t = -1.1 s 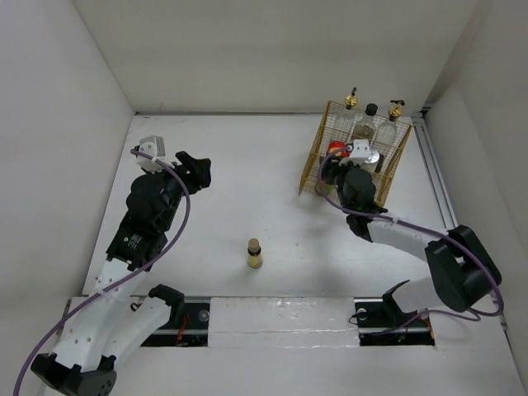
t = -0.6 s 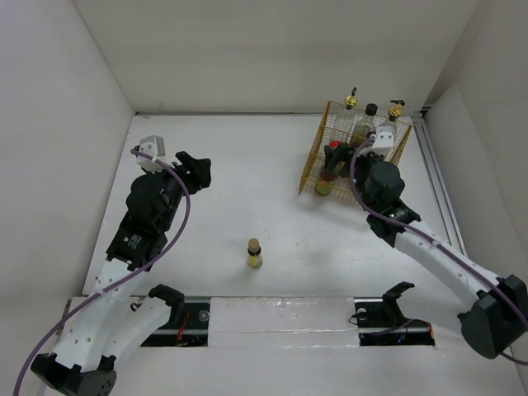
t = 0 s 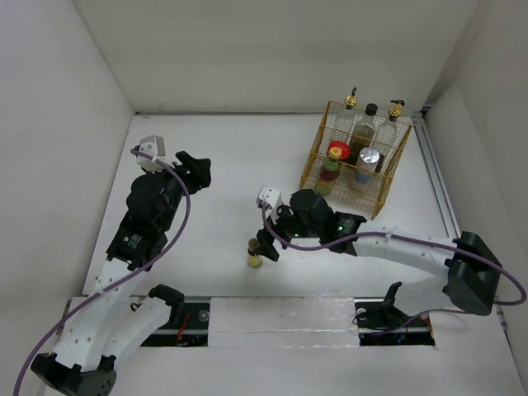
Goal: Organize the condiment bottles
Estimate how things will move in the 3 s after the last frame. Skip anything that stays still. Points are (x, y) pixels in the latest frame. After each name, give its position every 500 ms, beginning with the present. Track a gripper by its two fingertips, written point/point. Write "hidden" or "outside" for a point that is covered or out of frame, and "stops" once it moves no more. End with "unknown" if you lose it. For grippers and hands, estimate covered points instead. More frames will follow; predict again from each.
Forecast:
small yellow bottle with tan cap: (255, 253) (257, 247) (317, 175) (363, 179) (364, 184) (361, 189) (361, 190)
robot's left gripper: (187, 164)/(208, 159) (187, 164)/(208, 159) (187, 164)/(208, 159) (189, 164)/(212, 160) (188, 165)/(219, 160) (192, 166)/(223, 161) (193, 167)/(224, 161)
robot's right gripper: (253, 250)/(263, 225) (247, 248)/(250, 240) (307, 174)/(317, 169) (375, 165)/(386, 167) (368, 168)/(378, 170) (361, 174)/(371, 175) (355, 164)/(384, 169)

